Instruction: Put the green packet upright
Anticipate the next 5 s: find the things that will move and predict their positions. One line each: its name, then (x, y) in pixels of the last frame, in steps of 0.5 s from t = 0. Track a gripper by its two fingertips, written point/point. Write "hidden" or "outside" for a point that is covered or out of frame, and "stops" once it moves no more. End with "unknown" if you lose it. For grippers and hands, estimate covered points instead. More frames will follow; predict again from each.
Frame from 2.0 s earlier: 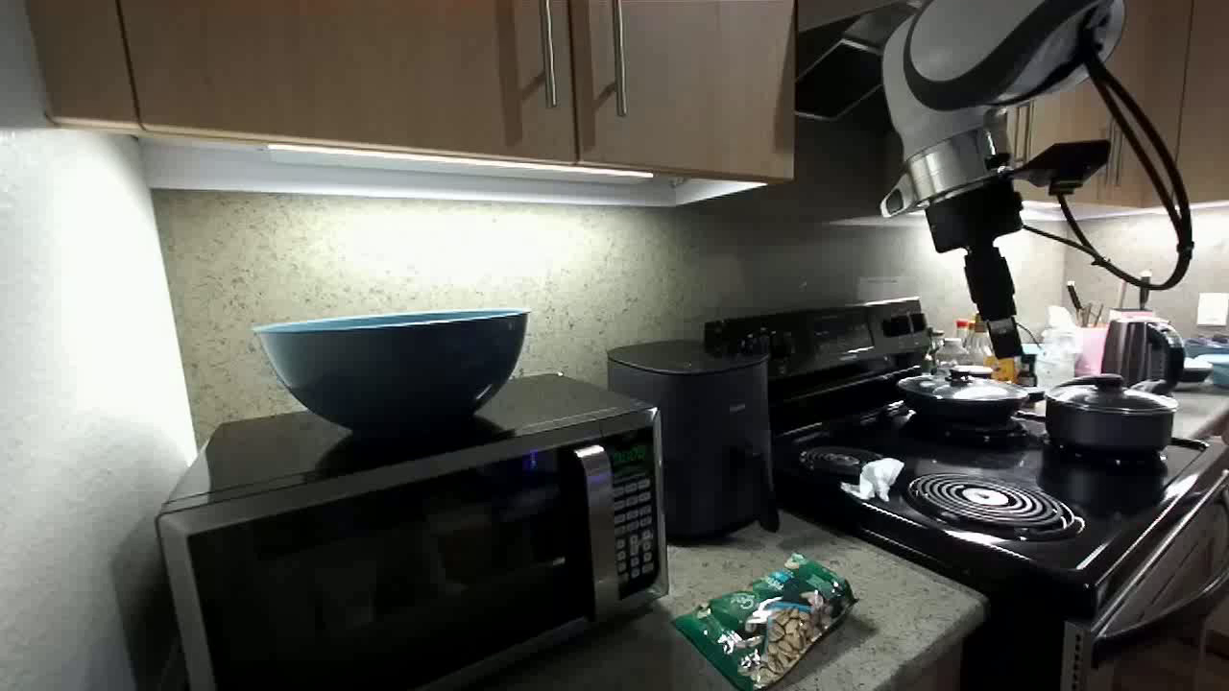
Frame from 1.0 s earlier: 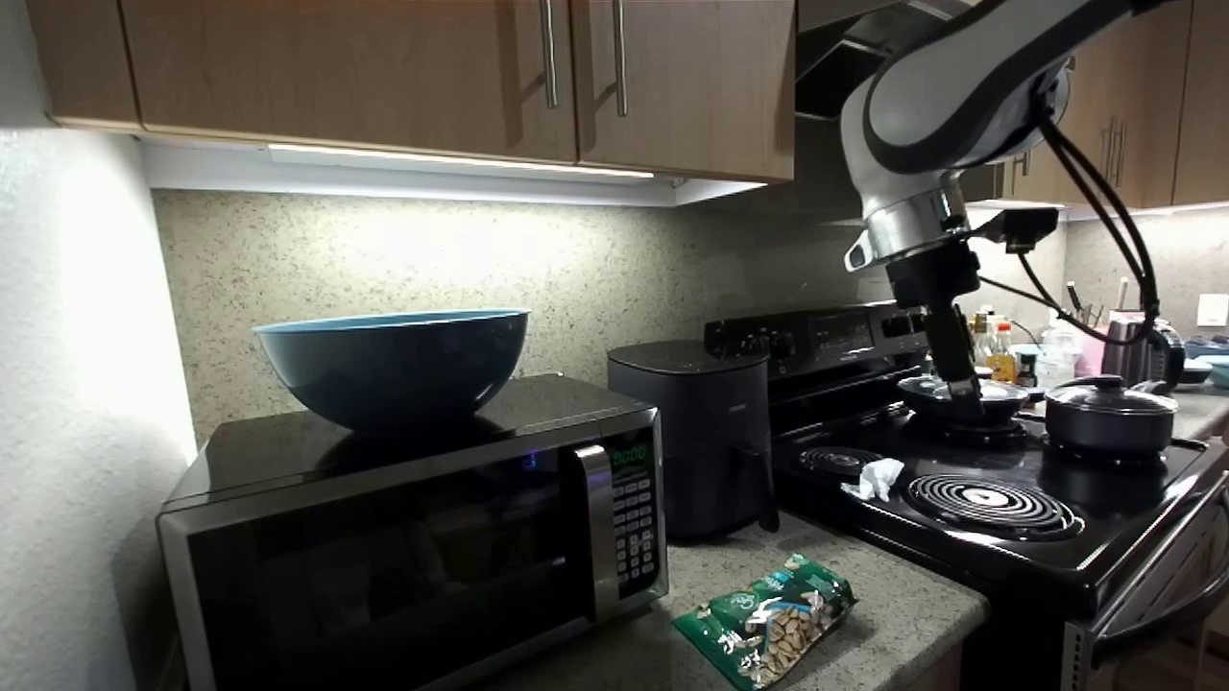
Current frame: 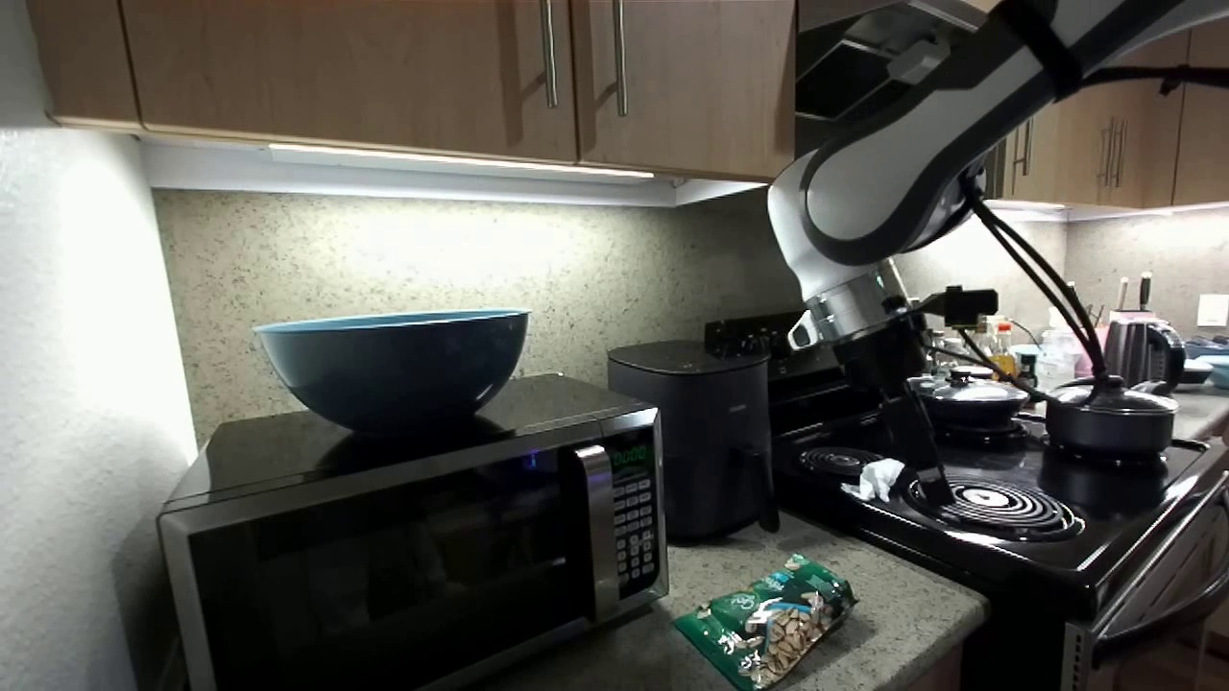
gripper: (936, 472)/(943, 502) (907, 525)/(922, 567) (885, 544)/(897, 589) (800, 582)/(795, 632) (765, 584)/(742, 632) (762, 615)/(726, 664) (761, 619)/(725, 667) (753, 621)/(724, 657) (745, 626)/(734, 639) (741, 630)/(739, 632) (744, 629)/(733, 642)

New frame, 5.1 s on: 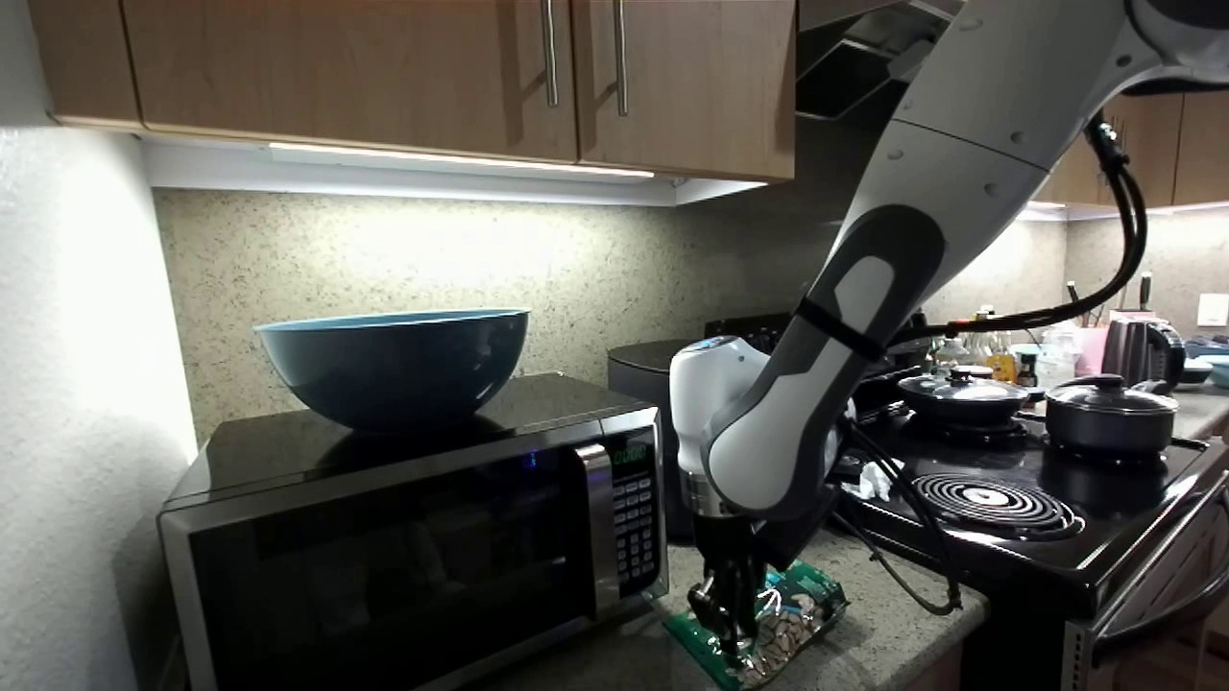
green snack packet: (759, 622) (771, 614) (783, 606) (792, 602) (795, 600) (795, 597) (795, 599) (800, 593) (806, 585) (806, 581) (776, 595)
gripper: (748, 629)/(731, 649) (779, 610)/(745, 651) (784, 599)/(746, 642) (772, 597)/(733, 640) (766, 597)/(728, 635) (757, 599)/(733, 622) (762, 599)/(721, 642) (767, 598)/(725, 640) (773, 593)/(744, 620) (768, 594)/(760, 601) (739, 564)/(736, 566)

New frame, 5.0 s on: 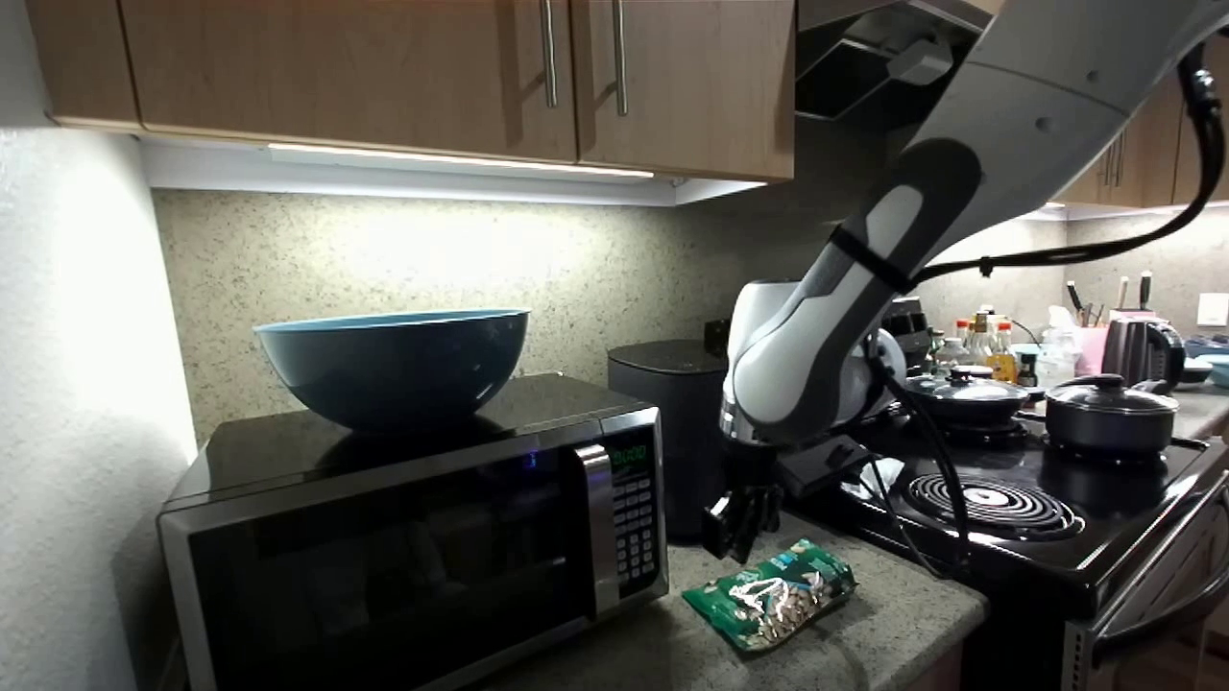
green snack packet: (776, 595) (776, 595) (776, 595) (776, 595) (777, 596) (782, 597) (787, 590) (790, 582) (784, 578) (772, 578) (777, 568)
gripper: (739, 564)/(736, 566) (740, 534)/(735, 535) (752, 582)/(724, 597) (755, 592)/(706, 616) (774, 590)/(725, 615) (759, 597)/(711, 627) (771, 595)/(723, 628) (767, 594)/(728, 619) (754, 598)/(738, 608) (742, 599)/(739, 601) (739, 565)/(736, 565)

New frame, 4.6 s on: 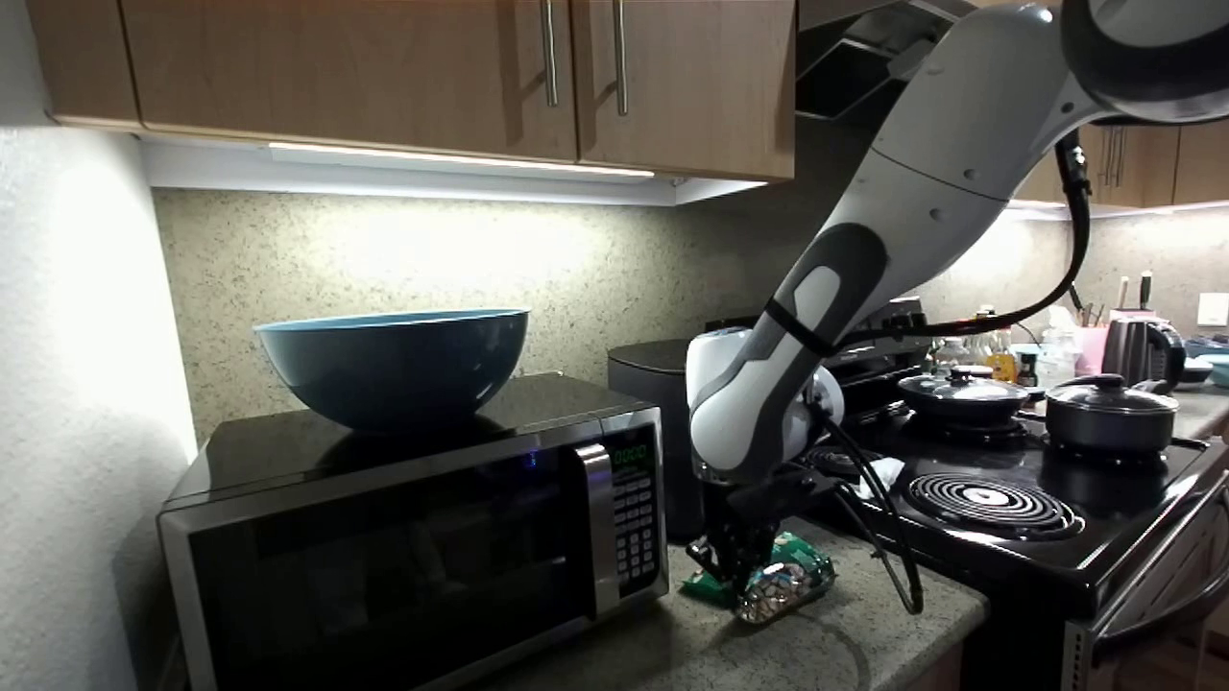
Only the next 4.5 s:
green snack packet: (770, 578) (779, 565) (766, 570) (768, 573) (754, 561) (741, 553) (748, 575) (747, 572) (745, 563) (744, 553)
gripper: (739, 599)/(735, 600) (745, 553)/(742, 553) (763, 527)/(760, 526) (761, 539)/(757, 537) (741, 515)/(739, 513) (747, 516)/(744, 514) (746, 545)/(743, 543) (747, 543)/(728, 528) (740, 505)/(706, 484) (729, 468)/(693, 455)

